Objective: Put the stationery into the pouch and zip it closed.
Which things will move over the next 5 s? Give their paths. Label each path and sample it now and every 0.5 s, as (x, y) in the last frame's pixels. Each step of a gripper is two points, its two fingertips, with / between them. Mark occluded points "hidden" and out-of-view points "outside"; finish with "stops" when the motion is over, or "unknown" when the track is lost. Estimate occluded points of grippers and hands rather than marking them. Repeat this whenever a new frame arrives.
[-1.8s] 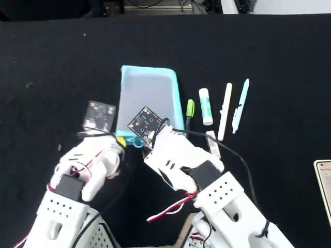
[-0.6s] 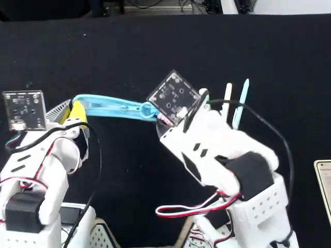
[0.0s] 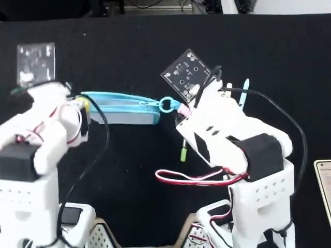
blue mesh zipper pouch: (121, 108) (123, 107) (119, 107) (121, 106) (121, 107) (121, 102) (117, 102) (115, 109) (114, 107) stops
left gripper: (79, 97)/(84, 99) (87, 92)/(93, 94) (83, 91)/(88, 93) (86, 92)/(92, 94) (86, 93)/(92, 95) (85, 86)/(90, 88) (83, 87)/(88, 89) (79, 98)/(85, 99) (78, 109)/(84, 111) (78, 120)/(84, 122) (78, 121)/(84, 123)
right gripper: (177, 116)/(184, 111) (179, 117)/(186, 112) (179, 117)/(186, 112) (180, 124)/(186, 119) (180, 124)/(186, 119) (187, 121)/(209, 114) (203, 123)/(228, 117) (204, 123)/(227, 120) (178, 131)/(198, 123) (152, 138)/(169, 126) (173, 135)/(190, 127)

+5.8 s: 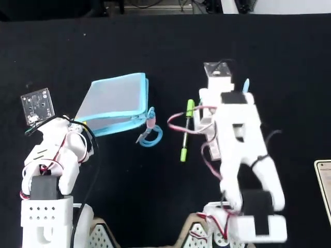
blue mesh zipper pouch: (113, 104) (113, 104) (113, 104) (113, 104) (113, 104) (113, 104) (112, 104) (108, 101) (109, 107) stops
pink eraser: (213, 145) (213, 145) (214, 144) (208, 133) (164, 118) (115, 125) (104, 118) (110, 111) (124, 126) (127, 133) (127, 134)
right gripper: (206, 130)/(223, 129) (207, 135)/(220, 135) (208, 137)/(218, 136) (201, 127)/(211, 125) (154, 118)/(168, 109) (107, 125)/(119, 115) (93, 117)/(104, 107) (101, 111)/(111, 101) (115, 128)/(125, 117) (118, 135)/(128, 125) (120, 137)/(129, 126)

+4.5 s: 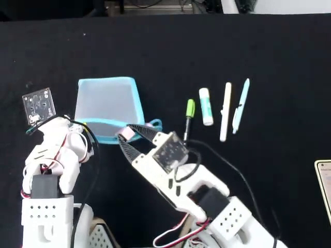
pink eraser: (127, 133) (127, 134) (129, 137) (123, 130) (111, 125) (101, 117) (104, 89) stops
right gripper: (118, 135)/(128, 125) (120, 137)/(129, 126) (124, 142)/(134, 131) (118, 135)/(128, 124) (110, 133)/(120, 122) (107, 140)/(120, 126) (146, 133)/(167, 119) (198, 112)/(220, 108) (197, 101)/(216, 100) (196, 97)/(214, 96) (196, 96)/(210, 95)

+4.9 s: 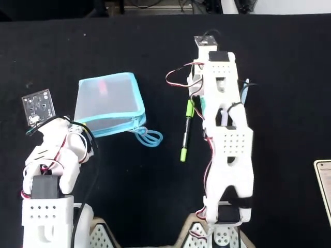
green and white glue stick: (205, 106) (203, 106) (200, 105) (201, 106) (202, 127) (203, 148) (204, 162) (194, 146) (146, 120) (136, 119) (126, 118)
right gripper: (196, 96)/(211, 96) (196, 95)/(208, 94) (194, 94)/(204, 93) (194, 96)/(205, 94) (194, 116)/(205, 114) (194, 136)/(205, 133) (195, 150)/(205, 146) (184, 136)/(196, 131) (135, 119)/(150, 107) (125, 119)/(139, 107) (115, 119)/(129, 107)

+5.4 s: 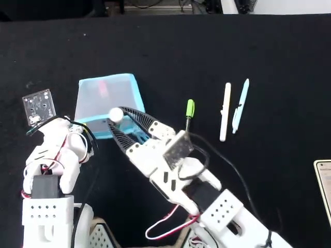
green and white glue stick: (117, 118) (117, 120) (117, 123) (117, 128) (117, 133) (115, 129) (111, 118) (107, 107) (106, 103) stops
right gripper: (108, 119)/(120, 107) (109, 121)/(120, 110) (109, 125)/(120, 113) (109, 132)/(120, 119) (110, 138)/(119, 124) (109, 140)/(120, 126) (108, 140)/(121, 125) (106, 140)/(122, 123) (135, 130)/(153, 114) (178, 119)/(197, 113) (196, 110)/(214, 108)

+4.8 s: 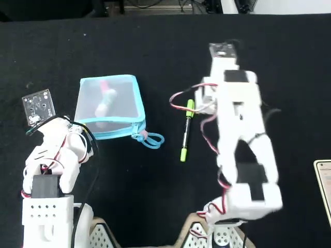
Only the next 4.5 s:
green-capped marker: (187, 130) (187, 130) (190, 129) (200, 141) (205, 150) (204, 148) (208, 144) (184, 138) (152, 133) (138, 126)
right gripper: (203, 113)/(222, 112) (184, 106)/(202, 103) (187, 104)/(195, 104) (190, 116)/(197, 113) (193, 126)/(200, 123) (192, 123)/(200, 121) (194, 115)/(203, 112) (172, 112)/(183, 106) (139, 111)/(152, 101) (130, 110)/(142, 99)

